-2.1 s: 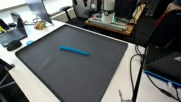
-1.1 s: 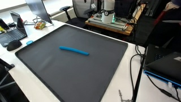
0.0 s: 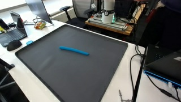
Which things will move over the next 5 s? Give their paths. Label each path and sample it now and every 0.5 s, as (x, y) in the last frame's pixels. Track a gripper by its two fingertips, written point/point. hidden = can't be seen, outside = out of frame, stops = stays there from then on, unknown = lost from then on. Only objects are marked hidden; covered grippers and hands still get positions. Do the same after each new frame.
white plastic scraper: hidden hidden hidden hidden hidden (93, 4) (93, 7) (90, 12) (83, 15) (77, 18) (75, 18)
gripper: outside outside outside outside outside (96, 4)/(96, 4) (95, 5)/(96, 5) (91, 14)/(92, 14) (86, 18)/(87, 18) (79, 19)/(79, 19) (78, 19)/(78, 19)

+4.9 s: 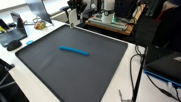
white plastic scraper: (75, 18) (75, 18) (75, 18) (78, 22) (82, 30) (83, 40) (82, 44) (82, 47) (81, 48) (81, 50) (82, 50)
gripper: (78, 19)/(78, 19) (78, 19)/(78, 19) (78, 19)/(78, 19) (81, 21)/(81, 21) (84, 30)/(85, 30) (85, 39)/(85, 39) (84, 43)/(85, 43) (84, 45)/(84, 45) (83, 47)/(84, 47) (83, 48)/(84, 48) (84, 49)/(84, 49)

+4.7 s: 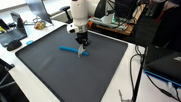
white plastic scraper: (81, 50) (82, 51) (83, 52) (83, 50) (78, 44) (76, 42) (75, 44) (76, 46) (76, 48) (76, 49) (78, 50)
gripper: (84, 48)/(84, 48) (84, 49)/(84, 49) (85, 50)/(85, 50) (87, 49)/(87, 49) (81, 42)/(81, 42) (77, 41)/(78, 41) (78, 43)/(78, 43) (78, 45)/(78, 45) (78, 46)/(78, 47) (79, 47)/(79, 47) (79, 48)/(80, 48)

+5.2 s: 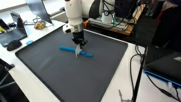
white plastic scraper: (79, 50) (76, 47) (72, 44) (69, 41) (69, 43) (69, 45) (70, 47) (70, 48) (69, 46) (68, 44) (67, 43)
gripper: (81, 48)/(81, 48) (82, 49)/(82, 49) (75, 43)/(75, 43) (71, 40)/(71, 40) (71, 41)/(71, 41) (72, 44)/(72, 44) (72, 45)/(73, 45) (73, 46)/(73, 46) (75, 48)/(75, 48) (75, 47)/(75, 48) (70, 42)/(70, 42)

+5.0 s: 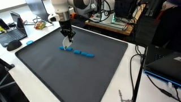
white plastic scraper: (67, 43) (66, 40) (64, 38) (63, 41) (64, 43) (64, 45) (65, 46) (65, 47) (66, 48) (67, 43) (68, 33)
gripper: (70, 42)/(70, 42) (66, 38)/(67, 38) (66, 38)/(67, 38) (66, 40)/(66, 40) (66, 43)/(67, 43) (67, 44)/(67, 44) (67, 45)/(67, 45) (67, 45)/(68, 45) (68, 47)/(69, 47) (67, 45)/(67, 45) (65, 35)/(65, 35)

